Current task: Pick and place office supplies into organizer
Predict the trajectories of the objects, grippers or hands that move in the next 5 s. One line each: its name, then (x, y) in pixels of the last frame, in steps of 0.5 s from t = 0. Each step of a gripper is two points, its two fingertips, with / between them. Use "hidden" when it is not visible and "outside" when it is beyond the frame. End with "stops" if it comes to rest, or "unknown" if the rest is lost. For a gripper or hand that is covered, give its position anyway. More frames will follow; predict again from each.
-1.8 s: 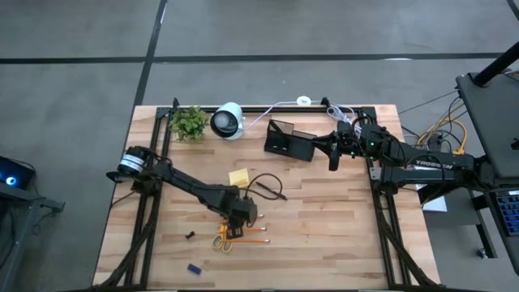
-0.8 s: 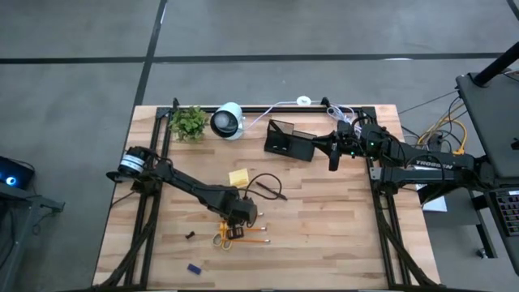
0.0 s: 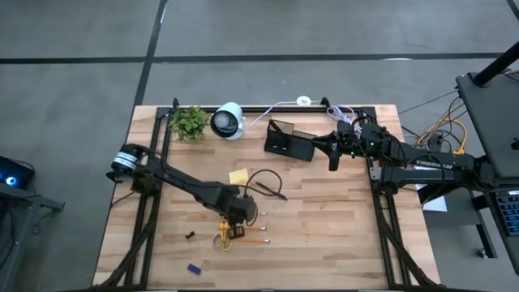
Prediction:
yellow pencil: (243, 215) (257, 199) (270, 178) (277, 157) (278, 134) (276, 117) (277, 113) (273, 109) (274, 111) stops
robot's left gripper: (244, 218)/(245, 219) (256, 200)/(256, 200) (267, 179)/(267, 180) (274, 157)/(274, 158) (276, 131)/(276, 131) (272, 115)/(272, 115) (274, 111)/(274, 111) (270, 106)/(270, 107) (270, 108)/(270, 108) (272, 107)/(272, 107) (273, 111)/(273, 111)

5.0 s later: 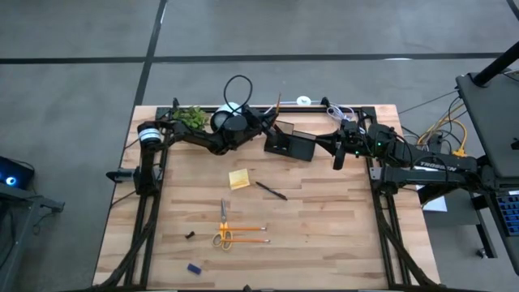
yellow pencil: (277, 113) (279, 121) (282, 129) (284, 134) stops
robot's left gripper: (273, 111)/(273, 111) (274, 115)/(274, 115) (273, 114)/(275, 115) (278, 117)/(279, 118) (282, 116)/(284, 118) (282, 129)/(284, 136) (273, 156)/(274, 163) (256, 172)/(258, 179) (245, 175)/(247, 183) (245, 177)/(247, 185) (224, 207)/(227, 214)

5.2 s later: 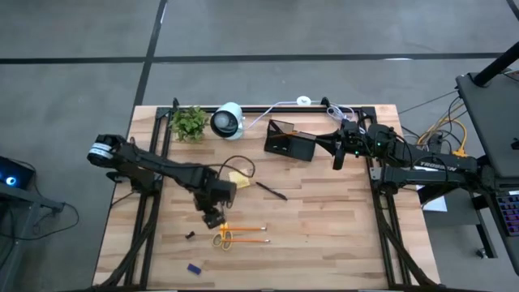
robot's left gripper: (211, 215)/(215, 222) (193, 229)/(198, 236) (188, 231)/(193, 238) (191, 232)/(196, 240) (189, 233)/(194, 241) (189, 233)/(193, 240) (190, 234)/(193, 240) (192, 237)/(193, 237) (194, 239)/(194, 239) (207, 225)/(207, 225) (234, 196)/(234, 196)

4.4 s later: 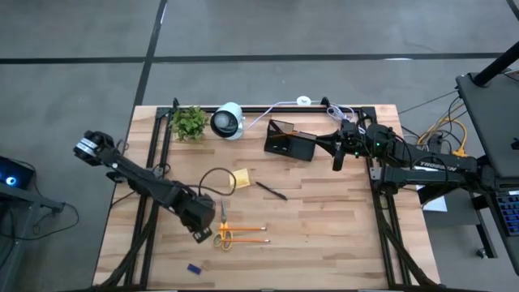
robot's left gripper: (202, 230)/(202, 230) (229, 202)/(229, 202) (252, 171)/(252, 171) (265, 153)/(265, 153) (272, 140)/(272, 140) stops

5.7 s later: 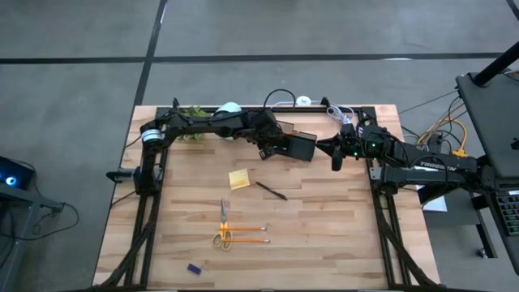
robot's left gripper: (269, 137)/(271, 140) (272, 143)/(273, 146) (260, 168)/(260, 171) (244, 178)/(245, 182) (235, 180)/(238, 190) (227, 189)/(231, 201) (221, 220)/(221, 233) (211, 257)/(207, 272) (200, 271)/(196, 286) (199, 268)/(195, 283) (199, 267)/(194, 281)

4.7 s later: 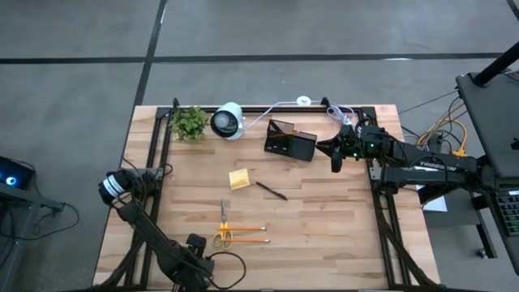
robot's left gripper: (198, 266)/(193, 280) (200, 266)/(196, 280) (200, 267)/(197, 276) (199, 270)/(198, 273) (197, 271)/(197, 274) (206, 263)/(206, 265) (223, 242)/(223, 244) (238, 218)/(238, 220) (253, 198)/(254, 201) (267, 176)/(268, 178) (275, 151)/(276, 153)

